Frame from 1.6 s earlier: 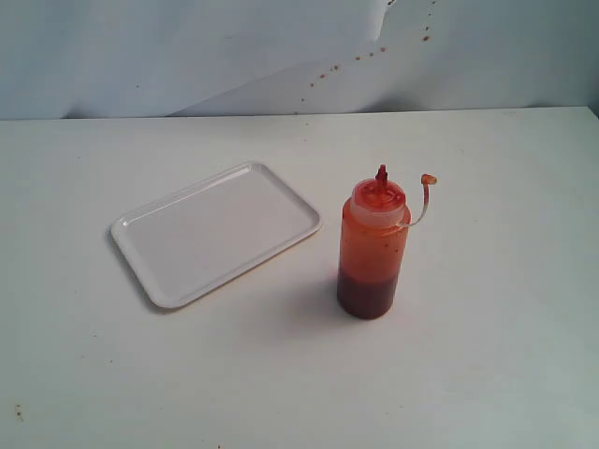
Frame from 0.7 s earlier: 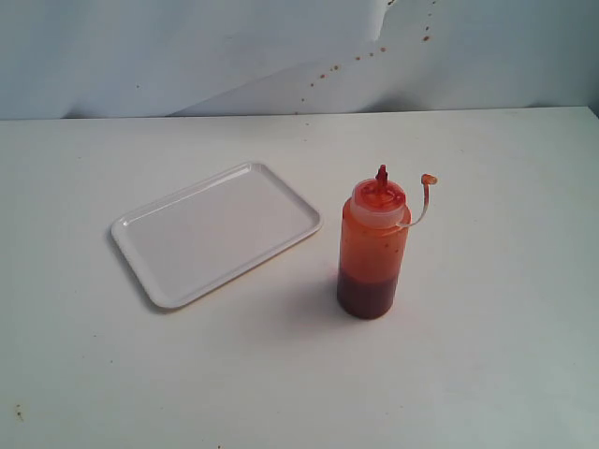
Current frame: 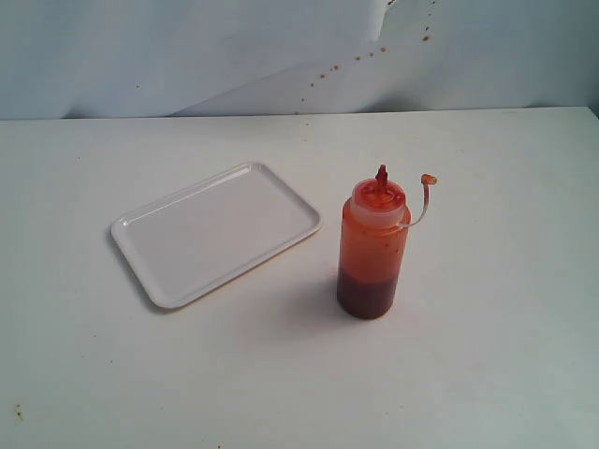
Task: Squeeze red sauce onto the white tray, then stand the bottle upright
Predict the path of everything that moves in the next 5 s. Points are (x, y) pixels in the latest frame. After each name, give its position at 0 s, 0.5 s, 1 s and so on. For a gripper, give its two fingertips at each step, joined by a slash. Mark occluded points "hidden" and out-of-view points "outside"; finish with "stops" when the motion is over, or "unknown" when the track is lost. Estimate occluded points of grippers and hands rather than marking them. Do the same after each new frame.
robot's left gripper: outside outside outside outside outside outside outside outside outside (120, 232)/(120, 232) (193, 252)/(193, 252)

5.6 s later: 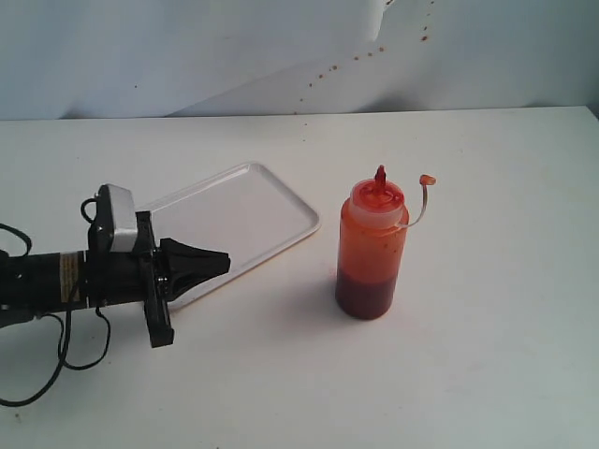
red sauce squeeze bottle: (372, 249) (372, 249) (372, 249) (372, 249) (372, 249) (372, 249) (372, 249) (373, 245) (373, 243) (373, 243) (375, 230)
robot's left gripper: (231, 262)/(231, 262) (292, 275)/(292, 275) (315, 271)/(315, 271) (312, 241)/(318, 279) (304, 225)/(325, 282) (326, 236)/(347, 298) (331, 242)/(364, 299) (338, 231)/(371, 288) (352, 241)/(378, 301) (376, 249)/(407, 311) (377, 247)/(409, 310)

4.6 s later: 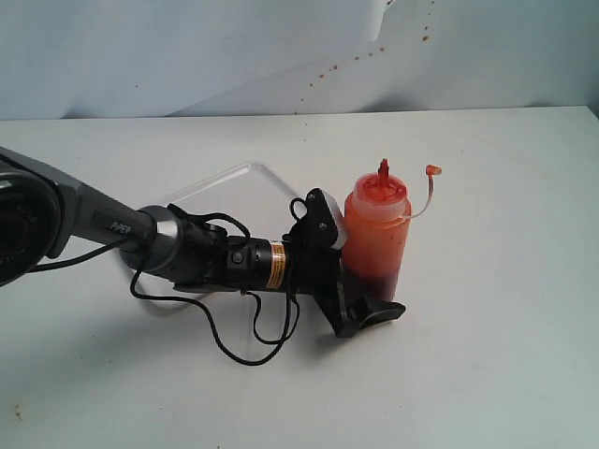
red sauce squeeze bottle: (373, 243) (376, 226) (378, 209) (305, 181) (121, 135) (104, 147) (104, 146) stops
robot's left gripper: (375, 248)/(407, 311) (380, 243)/(413, 304) (377, 246)/(403, 284) (320, 186)/(348, 218) (126, 160)/(166, 176) (127, 182)/(165, 195) (123, 175)/(162, 187) (125, 168)/(163, 179) stops

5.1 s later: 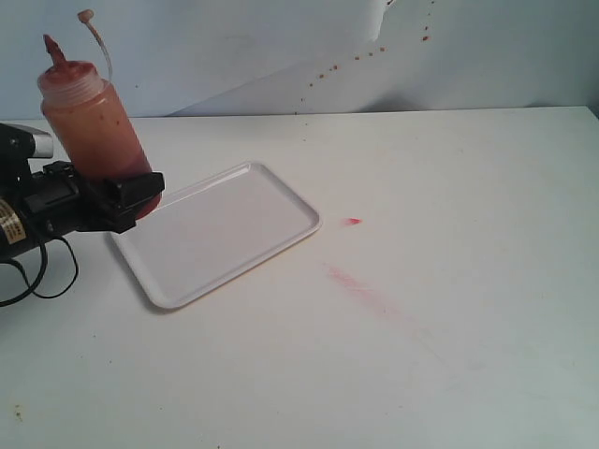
red sauce squeeze bottle: (102, 141) (101, 140) (102, 141) (105, 143) (111, 147) (113, 148) (120, 142) (136, 126) (126, 106) (116, 94) (106, 82)
robot's left gripper: (125, 167)/(163, 178) (125, 166)/(163, 178) (125, 166)/(163, 178) (127, 165)/(165, 183) (130, 168)/(168, 188) (123, 164)/(162, 186) (100, 150)/(145, 181) (86, 114)/(127, 157) (86, 50)/(96, 103) (110, 8)/(116, 62) (81, 20)/(77, 67)
robot's right gripper: outside outside outside outside outside (439, 60)/(439, 60) (327, 96)/(327, 96) (329, 108)/(329, 108) (320, 78)/(320, 78) (286, 116)/(286, 116) (284, 117)/(284, 117)

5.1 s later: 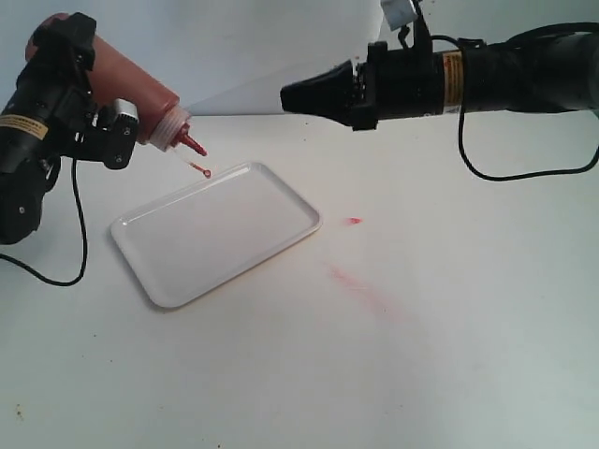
red sauce squeeze bottle: (108, 81) (134, 80) (139, 75) (140, 77) (142, 72) (144, 68) (145, 68) (144, 69) (147, 74) stops
robot's left gripper: (89, 17)/(83, 64) (125, 10)/(111, 53) (134, 6)/(120, 47) (139, 7)/(123, 47) (142, 2)/(127, 42) outside/(126, 40) outside/(125, 40) outside/(126, 39) (144, 6)/(128, 46) stops
robot's right gripper: (282, 105)/(282, 105) (214, 74)/(214, 74) (188, 114)/(223, 78) (151, 123)/(197, 81) (148, 125)/(193, 84) (145, 114)/(179, 83) (144, 112)/(179, 82) (123, 71)/(182, 38) (129, 91)/(184, 49) (142, 90)/(194, 49) (150, 113)/(200, 74)

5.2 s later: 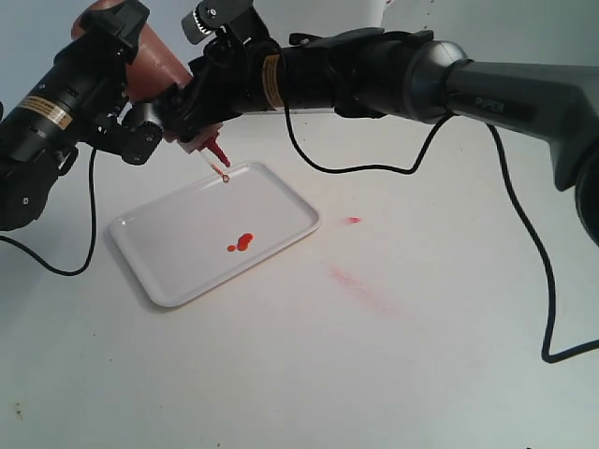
red sauce squeeze bottle: (148, 75) (148, 75) (147, 74) (147, 74) (146, 73) (146, 74) (145, 82) (144, 90) (112, 146) (71, 120) (51, 114)
robot's left gripper: (143, 3)/(127, 43) (143, 3)/(127, 43) (142, 3)/(127, 43) (142, 2)/(127, 43) (140, 2)/(125, 43) (139, 2)/(124, 43) (125, 7)/(115, 51) (114, 28)/(121, 79) (66, 116)/(102, 162) (40, 133)/(104, 148) (55, 143)/(112, 134)
robot's right gripper: (143, 110)/(192, 71) (146, 104)/(183, 77) (146, 104)/(183, 78) (141, 103)/(194, 57) (175, 90)/(200, 70) (299, 72)/(299, 72) (388, 169)/(388, 169) (432, 183)/(432, 183) (486, 171)/(486, 171) (467, 197)/(467, 197) (468, 197)/(468, 197)

